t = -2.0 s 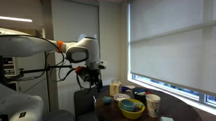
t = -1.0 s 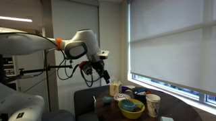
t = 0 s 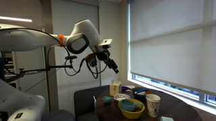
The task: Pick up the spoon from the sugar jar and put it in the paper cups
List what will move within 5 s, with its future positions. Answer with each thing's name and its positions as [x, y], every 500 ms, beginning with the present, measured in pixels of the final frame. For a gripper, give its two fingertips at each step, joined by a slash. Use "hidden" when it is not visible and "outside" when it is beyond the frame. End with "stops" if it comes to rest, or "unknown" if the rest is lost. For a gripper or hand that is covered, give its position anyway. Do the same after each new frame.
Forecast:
gripper: [118, 73]/[112, 68] [120, 73]/[113, 69] [121, 72]/[112, 69] [121, 71]/[113, 69] [117, 72]/[110, 71] [119, 72]/[111, 73] [119, 72]/[111, 73] [117, 76]/[110, 76] [116, 77]/[113, 77] [115, 77]/[115, 77] [116, 74]/[115, 74]

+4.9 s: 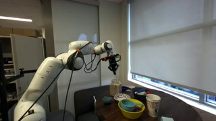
white plastic spoon: [117, 80] [118, 77] [115, 79] [115, 79] [117, 77] [119, 74] [123, 74] [128, 76] [142, 75] [144, 76] [148, 85]
gripper: [116, 75]/[115, 75] [116, 72]/[116, 72] [114, 73]/[114, 73] [114, 74]/[113, 74] [114, 74]/[113, 74] [117, 68]/[116, 68] [120, 68]/[120, 68] [124, 71]/[124, 71] [138, 69]/[138, 69] [140, 72]/[140, 72] [145, 81]/[145, 80]

